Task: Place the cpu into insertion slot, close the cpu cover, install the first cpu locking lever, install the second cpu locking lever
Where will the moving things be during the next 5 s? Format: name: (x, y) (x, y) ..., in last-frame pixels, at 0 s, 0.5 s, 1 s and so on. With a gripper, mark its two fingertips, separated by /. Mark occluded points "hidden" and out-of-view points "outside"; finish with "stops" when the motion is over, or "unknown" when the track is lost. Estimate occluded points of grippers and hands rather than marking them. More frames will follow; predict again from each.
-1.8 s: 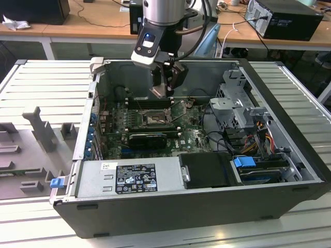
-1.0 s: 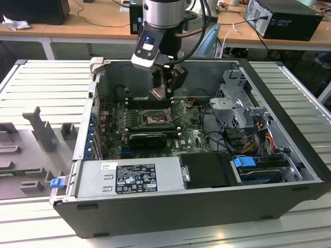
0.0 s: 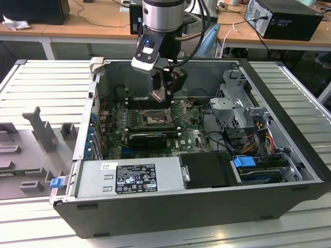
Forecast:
square silver CPU: (160, 95) (160, 96) (160, 97) (160, 98) (160, 99) (160, 100) stops
gripper: (168, 101)/(158, 91) (168, 102)/(158, 92) (167, 103)/(158, 93) (167, 103)/(158, 94) (167, 104)/(157, 95) (167, 105)/(157, 96) (167, 106)/(157, 97) (167, 108)/(158, 98) stops

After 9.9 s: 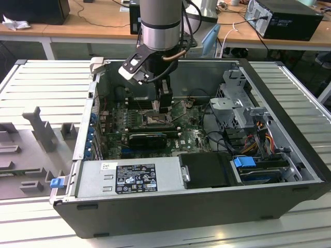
square silver CPU: (160, 106) (159, 107) (158, 108) (158, 110) (158, 110) (158, 111) (158, 112) (158, 113) (157, 114) stops
gripper: (163, 113)/(160, 102) (161, 114)/(159, 103) (160, 116)/(158, 105) (159, 118)/(157, 107) (160, 119)/(158, 108) (159, 118)/(157, 108) (159, 118)/(157, 108) (158, 120)/(156, 110) (158, 121)/(156, 111) stops

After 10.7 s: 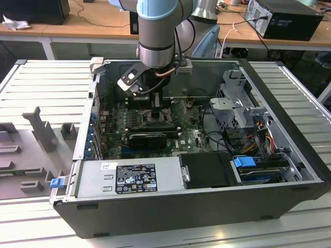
gripper: (155, 118)/(155, 117) (155, 117)/(155, 117) (155, 117)/(155, 117) (155, 116)/(155, 116) (156, 116)/(156, 116) (156, 115)/(156, 115) (157, 112)/(157, 112) (157, 106)/(157, 105) stops

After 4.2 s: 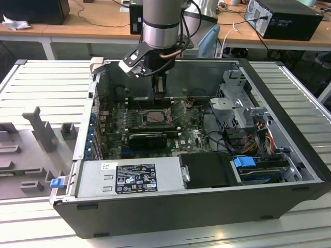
gripper: (157, 105)/(157, 105) (158, 105)/(158, 105) (158, 105)/(158, 105) (158, 103)/(158, 103) (162, 103)/(162, 103) (167, 103)/(167, 102) (168, 103)/(168, 103) (170, 103)/(170, 102) (171, 103)/(171, 102) stops

